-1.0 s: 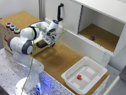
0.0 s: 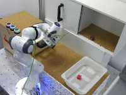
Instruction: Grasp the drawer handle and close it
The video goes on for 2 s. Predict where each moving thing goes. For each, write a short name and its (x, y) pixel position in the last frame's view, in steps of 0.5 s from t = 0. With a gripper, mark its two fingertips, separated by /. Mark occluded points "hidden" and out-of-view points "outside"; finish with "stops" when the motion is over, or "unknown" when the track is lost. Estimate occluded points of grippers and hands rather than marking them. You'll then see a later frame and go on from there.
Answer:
wooden drawer with black handle: (36, 40) (35, 40) (33, 38) (30, 36) (27, 34)
gripper: (50, 44)/(48, 42) (49, 43)/(48, 42) (47, 42)/(45, 40) (44, 40)/(42, 39) (40, 37)/(39, 36)

